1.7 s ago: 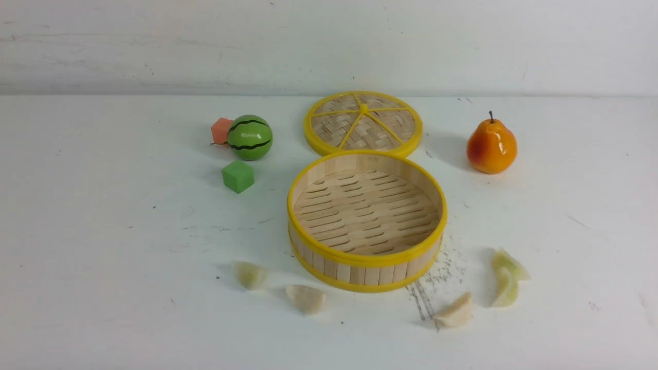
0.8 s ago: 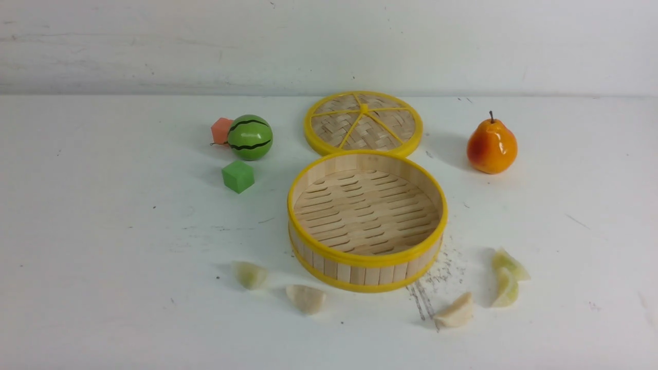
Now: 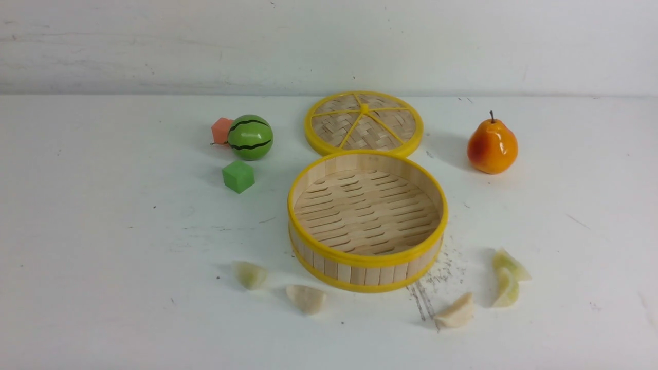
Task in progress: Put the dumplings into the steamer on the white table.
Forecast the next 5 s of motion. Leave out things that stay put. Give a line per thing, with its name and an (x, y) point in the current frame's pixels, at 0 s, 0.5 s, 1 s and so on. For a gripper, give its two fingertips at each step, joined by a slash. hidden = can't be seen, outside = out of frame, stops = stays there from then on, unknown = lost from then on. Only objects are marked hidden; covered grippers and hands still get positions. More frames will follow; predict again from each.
robot's left gripper: outside outside outside (43, 363)/(36, 345) (37, 331)/(37, 323) (45, 275)/(45, 275) (106, 266)/(107, 266) (209, 259)/(259, 270) (225, 268)/(266, 264) (239, 279)/(275, 273) (290, 193)/(311, 194)
robot's right gripper: outside outside outside outside outside outside (547, 295)/(547, 294) (539, 308)/(540, 308) (539, 310)/(540, 309) (532, 327)/(534, 326) (533, 329)/(535, 327)

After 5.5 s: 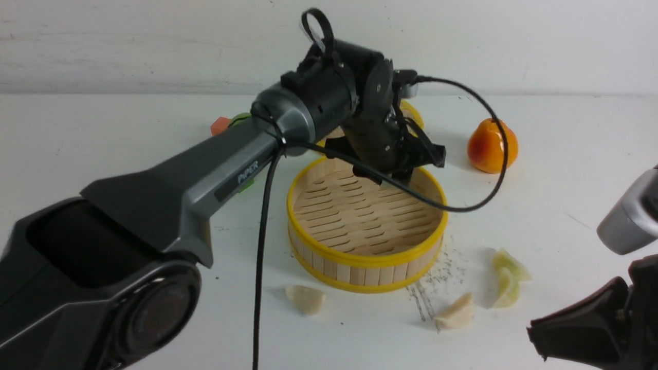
robot's left gripper: (394, 179)/(414, 181) (390, 188)/(421, 192) (357, 94)/(408, 103) (251, 230)/(298, 253) (286, 281)/(330, 295) (298, 284)/(338, 299) (294, 301)/(333, 317) (307, 306)/(313, 309) (278, 319)/(278, 319) (301, 263)/(301, 263) (366, 194)/(366, 194)
robot's right gripper: (534, 339)/(536, 337) (532, 339)/(535, 335) (526, 332)/(530, 328) (567, 335)/(571, 328) stops

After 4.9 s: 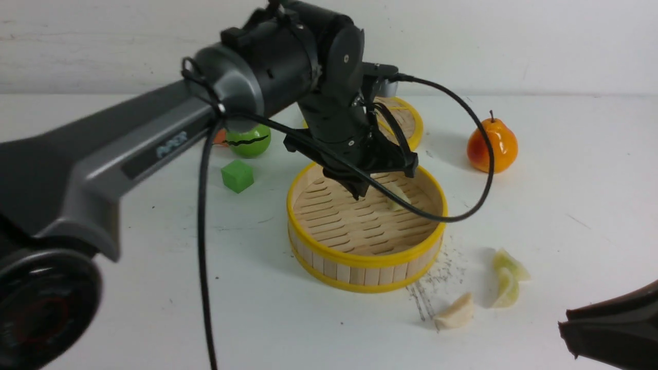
white dumpling: (455, 312) (455, 312) (455, 312) (455, 312) (455, 312) (455, 312) (459, 316) (429, 266) (377, 179) (340, 198) (333, 206)
robot's left gripper: (365, 189)/(365, 189) (370, 213)/(371, 213) (347, 198)/(379, 204) (307, 30)/(324, 32) (146, 227)/(146, 227) (5, 364)/(5, 364) outside outside outside outside outside
robot's right gripper: (565, 334)/(571, 325) (565, 335)/(571, 325) (566, 324)/(573, 314) (575, 313)/(578, 311) (506, 305)/(508, 304) (439, 309)/(489, 304) (438, 318)/(470, 319) (441, 252)/(462, 249) (365, 179)/(383, 175) (330, 206)/(346, 202) (360, 165)/(399, 149)

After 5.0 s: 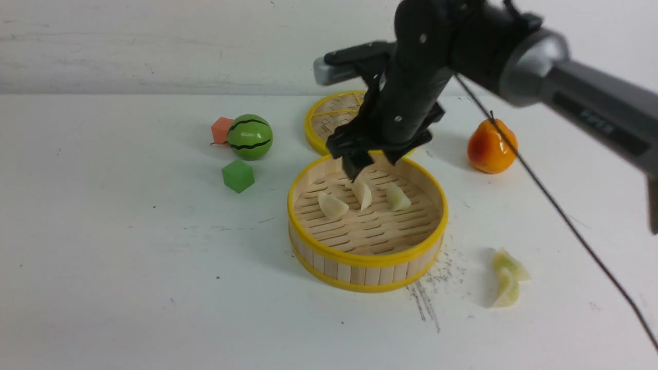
pale green dumpling: (506, 289) (506, 289) (506, 289) (497, 281) (381, 187) (362, 236) (359, 233) stops
pale green dumpling: (510, 265) (510, 265) hidden hidden (510, 265) (510, 265) (510, 265) (511, 265) (517, 267) (405, 211) (385, 225)
robot's right gripper: (353, 171)/(391, 156) (486, 210)/(524, 199) (487, 287)/(526, 288) (486, 285)/(503, 285) (369, 168)/(386, 164) (350, 235)/(368, 230) (423, 201)/(460, 183) (494, 257)/(528, 247) (500, 273)/(514, 268) (386, 203)/(400, 196) (368, 230)/(392, 221)

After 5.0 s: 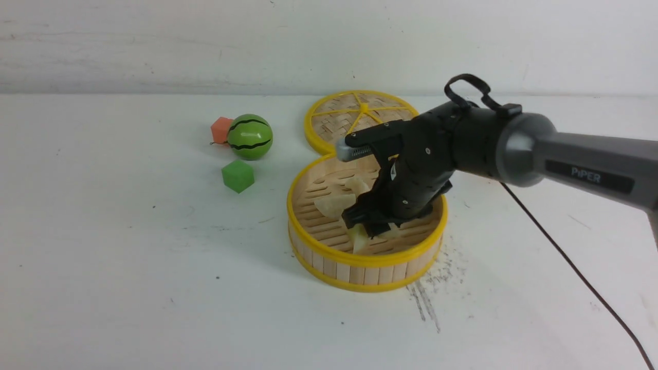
robot's right gripper: (367, 229)/(393, 219) (415, 115)/(423, 112) (525, 108)/(525, 108) (643, 70)/(644, 70) (640, 84)/(641, 83) outside outside outside stops

